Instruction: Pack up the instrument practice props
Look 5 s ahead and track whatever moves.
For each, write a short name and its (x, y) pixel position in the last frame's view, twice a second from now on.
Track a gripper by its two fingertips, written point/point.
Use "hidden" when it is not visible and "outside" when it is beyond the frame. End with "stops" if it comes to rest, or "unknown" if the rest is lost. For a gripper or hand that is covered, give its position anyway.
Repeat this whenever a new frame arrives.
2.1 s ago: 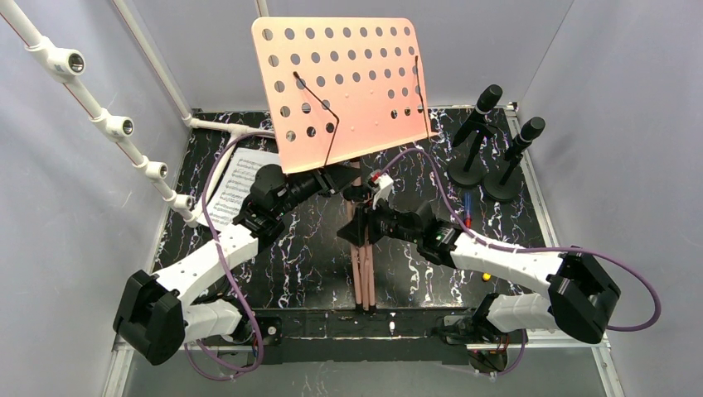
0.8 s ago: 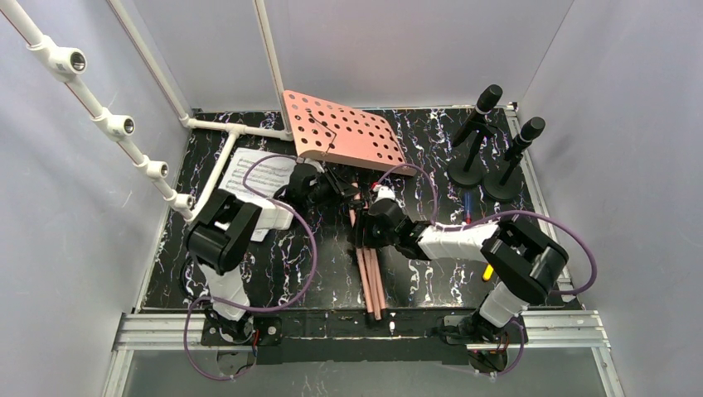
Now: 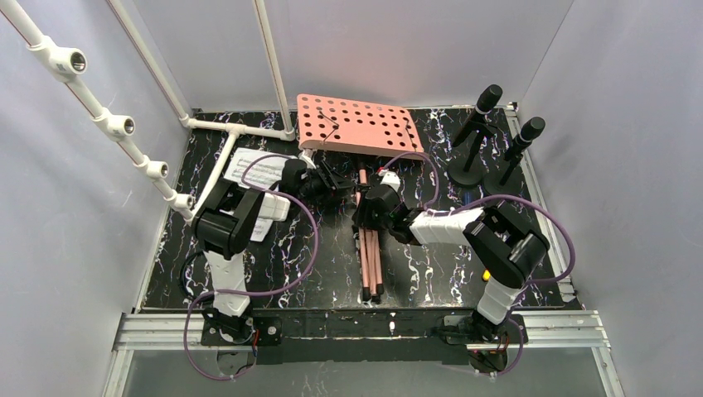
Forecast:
pink music stand: (361, 161) (364, 161) (353, 166) (346, 168) stops
robot's left gripper: (347, 192)/(354, 184) (322, 199)/(335, 191) (249, 166)/(276, 164) (234, 181)/(263, 180) (232, 181)/(261, 181) (238, 182)/(267, 184) (243, 181)/(277, 186) stops
robot's right gripper: (353, 216)/(368, 218) (353, 214)/(368, 216) (340, 219)/(354, 222) (316, 216)/(339, 219) (299, 220)/(323, 218) (311, 211)/(337, 203) (404, 161)/(437, 159) (454, 131)/(488, 133) (462, 119)/(493, 115) (461, 115)/(477, 111) (461, 118)/(476, 113)

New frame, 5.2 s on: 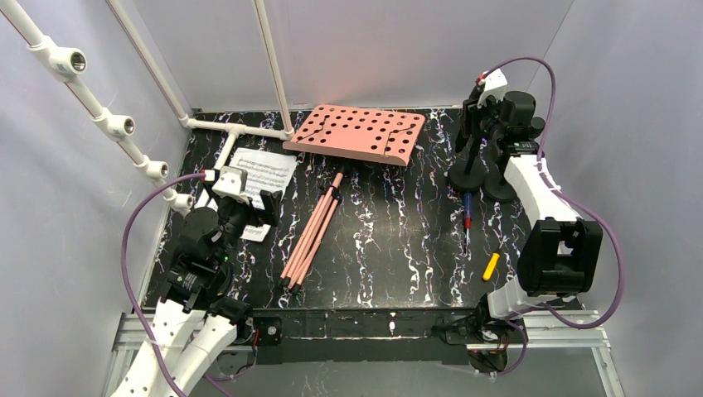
black microphone: (477, 117) (475, 121) (477, 125) (475, 122) (471, 118) (464, 122) (450, 130) (436, 137) (400, 172) (365, 202) (350, 213)
black round-base microphone stand: (469, 161) (466, 163) (466, 164) (466, 164) (463, 165) (458, 169) (447, 176) (436, 182) (406, 213) (376, 238) (362, 244)
robot's left gripper: (245, 181)/(281, 190) (246, 181)/(281, 190) (247, 181)/(282, 190) (248, 181)/(283, 190) (249, 181)/(284, 190) (249, 181)/(284, 191) (250, 181)/(285, 191) (250, 182)/(285, 192) (268, 181)/(299, 199) (307, 194)/(326, 221) (318, 202)/(333, 231)
robot's right gripper: (461, 118)/(476, 113) (467, 121)/(486, 119) (468, 129)/(498, 129) (467, 144)/(498, 146) (465, 153)/(494, 157) (463, 149)/(481, 151) (460, 151)/(467, 150) (445, 159)/(452, 157) (403, 199)/(409, 195) (371, 226)/(377, 221) (357, 233)/(366, 227)

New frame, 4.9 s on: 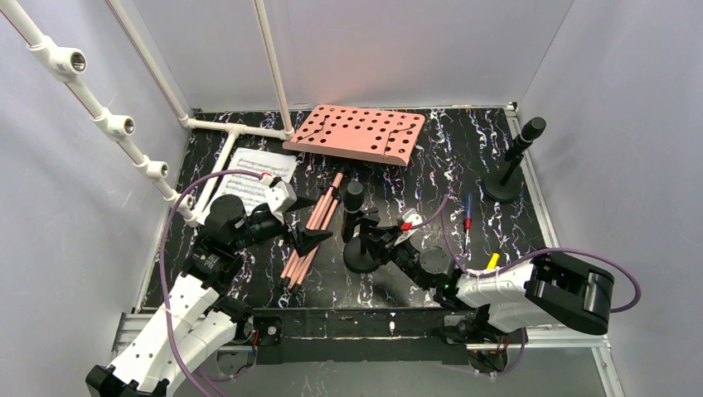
robot's left gripper: (318, 202)/(333, 231) (318, 202)/(333, 232) (317, 202)/(332, 232) (317, 202)/(332, 233) (317, 202)/(332, 233) (329, 200)/(343, 226) (344, 197)/(357, 224) (354, 197)/(363, 221) (357, 202)/(362, 216) stops
robot's right gripper: (359, 232)/(367, 227) (363, 240)/(387, 220) (373, 226)/(395, 195) (385, 207)/(396, 173) (379, 231)/(378, 196) (368, 231)/(366, 200) (365, 231)/(362, 203) (366, 231)/(362, 206) (365, 227)/(363, 211) (368, 229)/(366, 215) (368, 230)/(368, 216)

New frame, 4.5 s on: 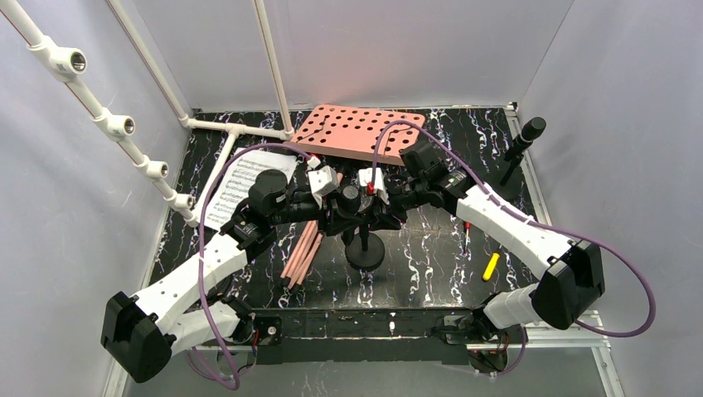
black microphone: (349, 213) (349, 213) (343, 211) (327, 205) (304, 204) (295, 204) (300, 204) (302, 210) (301, 217) stops
robot's left gripper: (359, 205)/(363, 218) (359, 206)/(363, 219) (354, 206)/(359, 219) (336, 192)/(343, 206) (309, 191)/(320, 201) (290, 192)/(302, 198) (297, 195)/(309, 201) (304, 204)/(315, 207) (305, 205)/(319, 208) (301, 208)/(318, 211) (300, 208)/(319, 211)

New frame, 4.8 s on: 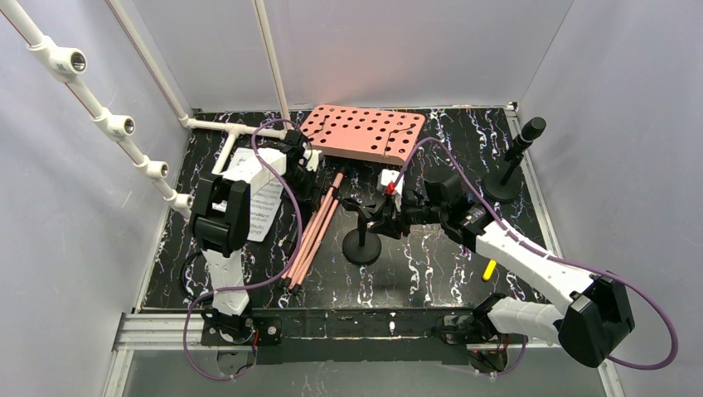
black round-base microphone stand: (360, 235) (360, 235) (360, 234) (359, 232) (358, 229) (363, 197) (368, 171) stops
robot's left gripper: (300, 208)/(319, 211) (296, 207)/(319, 211) (287, 185)/(312, 191) (249, 177)/(284, 183) (244, 174)/(280, 179) stops
robot's right gripper: (367, 230)/(369, 220) (371, 232)/(378, 204) (375, 240)/(386, 210) (356, 241)/(364, 215) (350, 216)/(352, 210) (356, 181)/(360, 176) (361, 156)/(365, 152) (360, 156)/(376, 142) (398, 150)/(428, 134) (462, 153)/(497, 151) (501, 163)/(534, 171)

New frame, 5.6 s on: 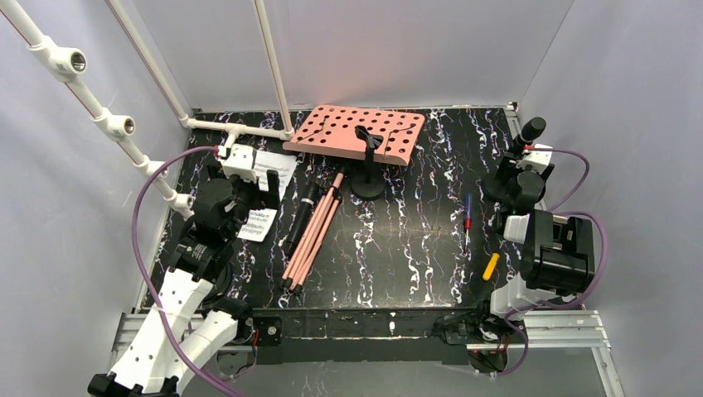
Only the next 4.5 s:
black microphone: (525, 138) (522, 136) (511, 127) (475, 133) (427, 162) (390, 199) (378, 220) (379, 228) stops
black round-base microphone stand: (504, 178) (502, 175) (492, 167) (458, 174) (417, 202) (388, 238) (380, 255) stops
robot's left gripper: (241, 172)/(278, 178) (241, 172)/(278, 178) (241, 172)/(278, 179) (242, 172)/(279, 181) (264, 171)/(298, 188) (304, 181)/(325, 208) (331, 203)/(344, 235) (338, 207)/(350, 240) (362, 210)/(373, 241) (383, 210)/(393, 240)
robot's right gripper: (511, 159)/(535, 166) (513, 156)/(521, 157) (500, 149)/(507, 150) (464, 139)/(472, 137) (417, 183)/(423, 179) (380, 225)/(384, 218) (380, 237)/(383, 229) (383, 242)/(396, 213) (380, 247)/(391, 222) (377, 248)/(385, 232)

